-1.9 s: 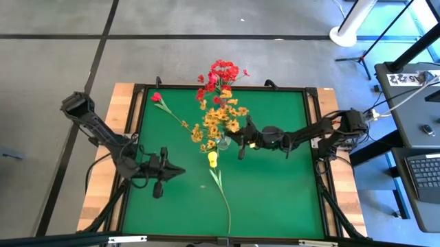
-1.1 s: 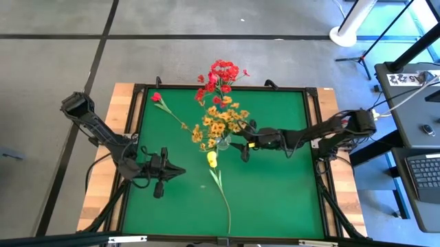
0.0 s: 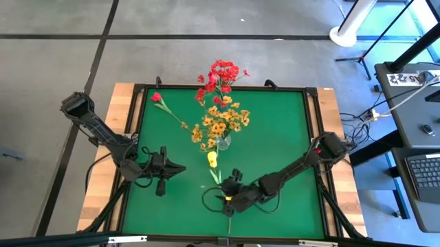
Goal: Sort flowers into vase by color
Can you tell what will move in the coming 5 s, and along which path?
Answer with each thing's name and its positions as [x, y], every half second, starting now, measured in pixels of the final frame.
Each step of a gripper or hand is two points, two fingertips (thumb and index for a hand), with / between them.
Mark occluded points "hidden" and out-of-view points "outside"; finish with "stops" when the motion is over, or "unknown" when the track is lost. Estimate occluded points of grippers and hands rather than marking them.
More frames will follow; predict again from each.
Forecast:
yellow tulip: [221, 191] [221, 191] [221, 191] [229, 181] [233, 180] [219, 193] [219, 167] [219, 140] [216, 129] [214, 132] [219, 138]
robot's right gripper: [215, 196]/[218, 186] [220, 190]/[225, 181] [221, 191]/[226, 183] [233, 184]/[234, 184] [234, 180]/[234, 180] [220, 191]/[220, 191] [222, 167]/[222, 167] [217, 135]/[217, 135] [215, 126]/[215, 126] [216, 131]/[216, 130] [223, 140]/[226, 133]

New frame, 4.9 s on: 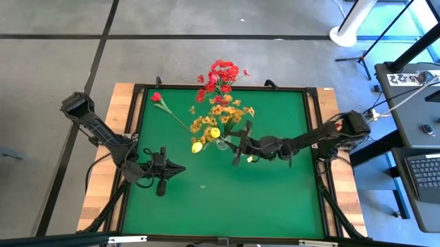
yellow tulip: [219, 138] [216, 139] [212, 141] stops
red tulip: [170, 113] [170, 113] [170, 113] [170, 113] [170, 113] [170, 113] [168, 113] [167, 114] [169, 108] [178, 93] [186, 78]
robot's left gripper: [185, 170]/[185, 170] [184, 154]/[184, 154] [181, 138]/[181, 138] [177, 121]/[177, 121] [164, 107]/[169, 107] [163, 113]/[170, 111] [167, 112]/[173, 108] [163, 113]/[167, 110] [168, 106]/[168, 106] [171, 68]/[171, 68] [187, 69]/[187, 69]
robot's right gripper: [220, 139]/[222, 133] [232, 153]/[235, 144] [249, 154]/[254, 145] [248, 154]/[253, 145] [248, 154]/[253, 146] [248, 156]/[252, 147] [247, 158]/[251, 150] [247, 160]/[250, 151] [248, 159]/[251, 150] [249, 156]/[253, 147] [236, 138]/[240, 128]

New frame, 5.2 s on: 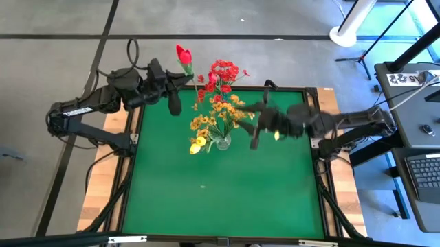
red tulip: [190, 71] [194, 75] [198, 78] [203, 81] [233, 68] [256, 58] [248, 64] [237, 66] [234, 69] [231, 73] [228, 78]
robot's left gripper: [192, 75]/[192, 75] [200, 83]/[200, 83] [207, 87]/[207, 87] [202, 84]/[203, 88] [187, 77]/[191, 85] [191, 78]/[193, 84] [190, 86]/[193, 91] [200, 93]/[202, 97] [202, 92]/[204, 96] stops
robot's right gripper: [231, 121]/[234, 111] [215, 104]/[216, 94] [211, 101]/[212, 97] [217, 93]/[217, 93] [242, 76]/[242, 76] [252, 74]/[252, 74] [243, 76]/[243, 76] [232, 76]/[232, 76] [230, 78]/[230, 78] [228, 82]/[228, 82] [226, 84]/[226, 84]

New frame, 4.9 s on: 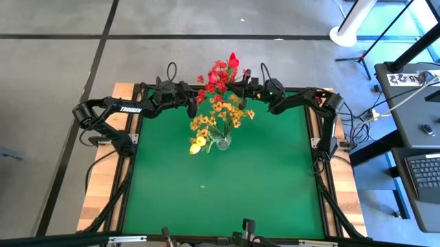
red tulip: [229, 77] [224, 81] [220, 84] [220, 85] [220, 87] [220, 90] stops
human hand: outside outside outside outside outside outside [73, 6]/[78, 14] [46, 37]/[50, 45] [10, 91]/[14, 98] outside outside
robot's left gripper: [204, 93]/[206, 98] [204, 93]/[206, 98] [204, 93]/[206, 97] [203, 95]/[205, 99] [202, 95]/[204, 99] [201, 97]/[204, 101] [199, 98]/[201, 102] stops
robot's right gripper: [226, 83]/[226, 83] [224, 90]/[224, 90] [223, 93]/[223, 93] [223, 96]/[223, 96] [223, 102]/[223, 97] [224, 105]/[225, 98] [228, 106]/[229, 98] [227, 107]/[227, 99] [225, 108]/[226, 100] [226, 107]/[227, 99] [228, 106]/[230, 98]

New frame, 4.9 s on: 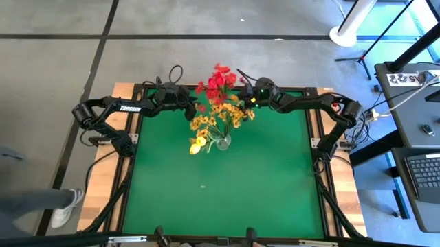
robot's left gripper: [198, 99]/[200, 103] [197, 100]/[200, 104] [194, 98]/[197, 102] [186, 103]/[186, 103] [178, 117]/[178, 117] [175, 132]/[175, 132] [168, 138]/[168, 138] [169, 141]/[169, 141] [172, 143]/[172, 143] [174, 136]/[174, 136] [174, 134]/[174, 134]
robot's right gripper: [227, 107]/[229, 99] [236, 99]/[238, 92] [245, 98]/[249, 90] [253, 105]/[256, 99] [258, 119]/[259, 117] [270, 133]/[270, 133] [274, 133]/[274, 133] stops

